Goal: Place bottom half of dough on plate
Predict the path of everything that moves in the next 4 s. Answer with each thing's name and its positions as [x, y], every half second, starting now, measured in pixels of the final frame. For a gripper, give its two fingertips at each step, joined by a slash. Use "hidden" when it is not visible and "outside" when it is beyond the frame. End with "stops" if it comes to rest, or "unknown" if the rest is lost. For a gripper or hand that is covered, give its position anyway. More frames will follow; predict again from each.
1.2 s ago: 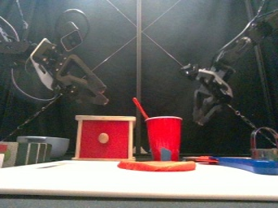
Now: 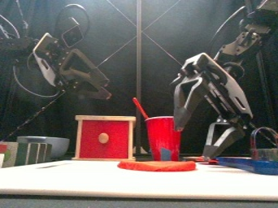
red dough piece: [157, 166] [155, 165] [146, 166] [145, 163] [168, 146] [191, 129] [212, 117] [229, 129] [246, 141]
right gripper: [179, 130]/[205, 159] [161, 137]/[195, 167] [155, 143]/[184, 168] [167, 157]/[178, 163] [182, 135]/[190, 139] [196, 113]/[201, 115] [210, 98]/[213, 99] [225, 110]/[228, 111] [240, 122]/[243, 123]

